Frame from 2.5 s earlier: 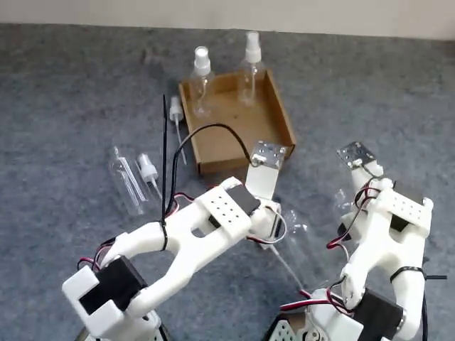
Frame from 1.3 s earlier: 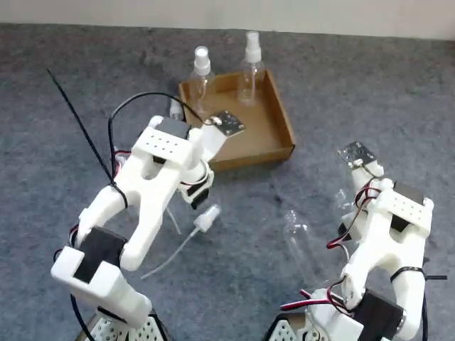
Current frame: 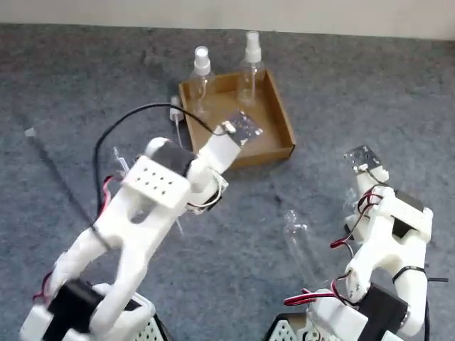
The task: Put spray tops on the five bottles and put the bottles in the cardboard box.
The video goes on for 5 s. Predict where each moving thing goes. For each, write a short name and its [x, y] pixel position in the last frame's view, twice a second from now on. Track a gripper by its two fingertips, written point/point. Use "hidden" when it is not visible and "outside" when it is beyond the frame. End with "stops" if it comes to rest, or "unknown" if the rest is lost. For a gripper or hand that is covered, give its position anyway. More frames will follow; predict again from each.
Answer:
white spray top with tube: hidden [156, 225] [156, 227] [156, 227] [156, 227] [142, 209] [108, 127] [113, 125] [126, 135] [122, 141] [142, 161]
clear plastic bottle: [361, 224] [361, 226] [368, 229] hidden hidden hidden [205, 195] [201, 203] [190, 207] stops
left gripper: [199, 211]/[212, 207] [165, 208]/[184, 214] [161, 207]/[177, 215] [161, 207]/[177, 215] [161, 207]/[177, 215] [142, 187]/[159, 191] [85, 105]/[110, 97] [72, 115]/[101, 98] [86, 122]/[116, 107] [80, 129]/[109, 114] [113, 145]/[140, 136]
right gripper: [348, 232]/[370, 221] [346, 236]/[370, 224] [348, 213]/[373, 204] [354, 215]/[377, 207] [348, 188]/[370, 180] [282, 166]/[305, 154] [181, 197]/[203, 175] [176, 206]/[196, 181] [161, 209]/[182, 178] stops

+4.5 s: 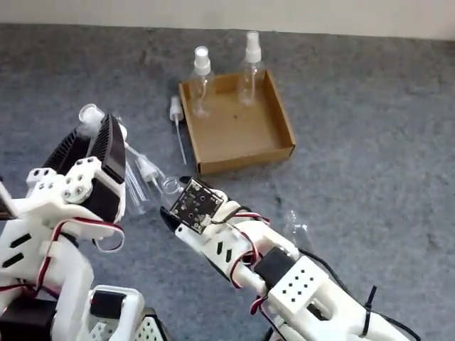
white spray top with tube: [122, 141] [142, 161] [172, 185] [177, 187] [182, 189] [194, 181] [206, 173] [202, 160] [199, 148] [205, 128] [228, 98]
clear plastic bottle: [190, 207] [190, 207] [186, 210] [187, 211] [187, 213] [195, 203] [204, 193] [202, 183] [201, 174] [207, 154] [227, 119]
left gripper: [80, 129]/[109, 114] [113, 145]/[140, 136] [151, 163]/[175, 159] [159, 164]/[182, 162] [166, 166]/[190, 166] [159, 165]/[194, 169] [151, 165]/[198, 173] [154, 166]/[201, 177] [156, 166]/[204, 182] [155, 167]/[196, 181] [151, 167]/[174, 171]
right gripper: [161, 208]/[181, 178] [160, 210]/[181, 178] [168, 215]/[189, 189] [173, 212]/[194, 189] [178, 210]/[199, 190] [186, 201]/[208, 184] [194, 192]/[217, 179] [189, 175]/[214, 163] [185, 158]/[211, 147] [191, 136]/[218, 126] [213, 104]/[238, 96]

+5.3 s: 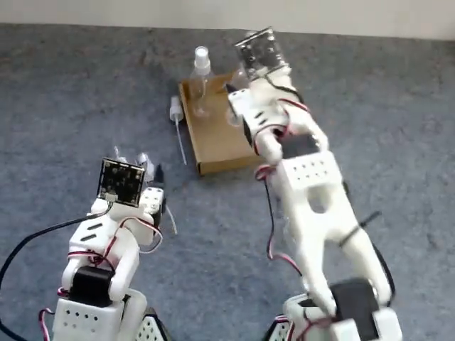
white spray top with tube: [242, 80] [217, 97] hidden hidden hidden [201, 106] stops
clear plastic bottle: [238, 99] [216, 114] [207, 122] [207, 124] hidden [205, 124] stops
left gripper: [148, 167]/[160, 165] [135, 162]/[146, 158] [130, 160]/[140, 156] [130, 160]/[140, 156] [130, 160]/[140, 156] [130, 160]/[140, 156] [129, 158]/[139, 154] [129, 151]/[141, 148] [137, 127]/[155, 125] [147, 115]/[172, 113] [151, 110]/[178, 110]
right gripper: [226, 85]/[250, 77] [205, 100]/[228, 94] [196, 108]/[219, 102] [195, 110]/[219, 104] [193, 108]/[220, 102] [191, 103]/[220, 96] [195, 92]/[225, 84] [219, 85]/[248, 75] [289, 116]/[314, 105] [318, 164]/[341, 153] [311, 202]/[333, 191]

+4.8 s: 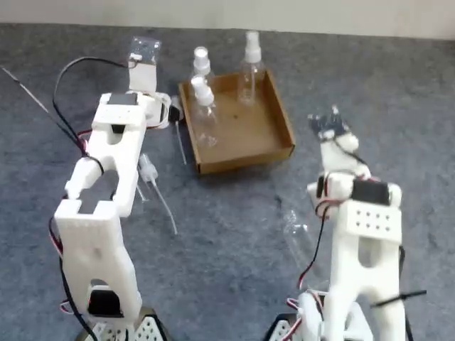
white spray top with tube: [178, 125] [165, 123] [152, 121] [141, 119] hidden hidden hidden hidden [41, 214] [44, 213] hidden
clear plastic bottle: [303, 248] [303, 248] [303, 248] [303, 248] [303, 248] [303, 248] [300, 249] [291, 253] stops
left gripper: [151, 114]/[179, 114] [149, 104]/[177, 104] [147, 94]/[175, 94] [146, 90]/[172, 90] [144, 105]/[161, 105] [116, 117]/[131, 118] [62, 178]/[78, 182] [64, 205]/[79, 210] [45, 202]/[61, 207] [50, 180]/[67, 184] [53, 183]/[70, 188]
right gripper: [312, 199]/[334, 188] [310, 207]/[332, 195] [308, 215]/[329, 203] [306, 221]/[327, 210] [305, 221]/[327, 210] [303, 225]/[325, 214] [298, 233]/[320, 221] [294, 239]/[316, 228] stops

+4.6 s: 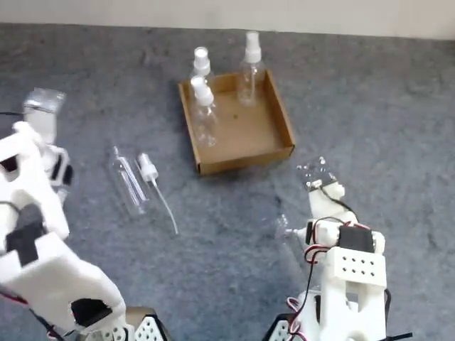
white spray top with tube: [44, 213] hidden hidden hidden hidden hidden hidden hidden [159, 239] [154, 232] [149, 225]
clear plastic bottle: [294, 252] [293, 252] [292, 252] [289, 253] hidden hidden [377, 215] hidden hidden hidden hidden
left gripper: [52, 175]/[70, 179] [54, 184]/[71, 190] [55, 194]/[72, 201] [51, 185]/[67, 191] [67, 184]/[84, 188] [70, 189]/[87, 193] [109, 190]/[126, 194] [146, 197]/[163, 201] [165, 207]/[183, 212] [158, 199]/[176, 203] [151, 191]/[169, 195]
right gripper: [294, 239]/[315, 228] [293, 239]/[315, 228] [293, 239]/[314, 228] [286, 237]/[309, 226] [283, 241]/[308, 230] [296, 255]/[320, 244] [336, 237]/[362, 227] [356, 220]/[381, 211] [355, 208]/[377, 200] [346, 194]/[368, 186] [337, 181]/[358, 172]

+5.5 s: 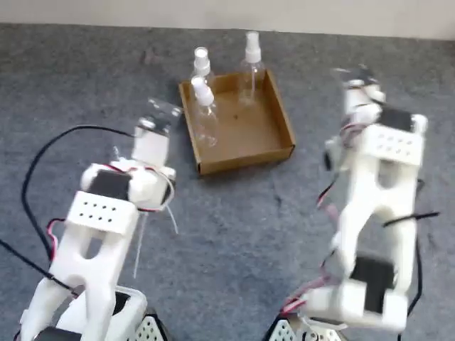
white spray top with tube: [144, 219] [136, 191] [129, 152] [117, 155] [139, 164] [159, 175] [176, 185] [182, 187] [199, 178] [207, 160] [204, 152]
clear plastic bottle: hidden hidden hidden hidden hidden hidden [189, 209] [194, 209] [209, 199] [218, 181] [214, 174]
left gripper: [144, 183]/[161, 187] [124, 156]/[147, 154] [91, 124]/[121, 111] [70, 134]/[98, 115] [97, 140]/[126, 124] [124, 149]/[153, 139] [147, 157]/[174, 151] [154, 161]/[181, 156] [160, 165]/[191, 165] [155, 165]/[193, 172] [157, 162]/[198, 179]
right gripper: [328, 167]/[349, 158] [240, 212]/[261, 196] [199, 227]/[218, 207] [181, 230]/[200, 207] [180, 228]/[199, 205] [176, 218]/[196, 196] [173, 210]/[194, 189] [177, 207]/[199, 186] [187, 195]/[211, 176] [189, 177]/[216, 160] [183, 164]/[212, 149]

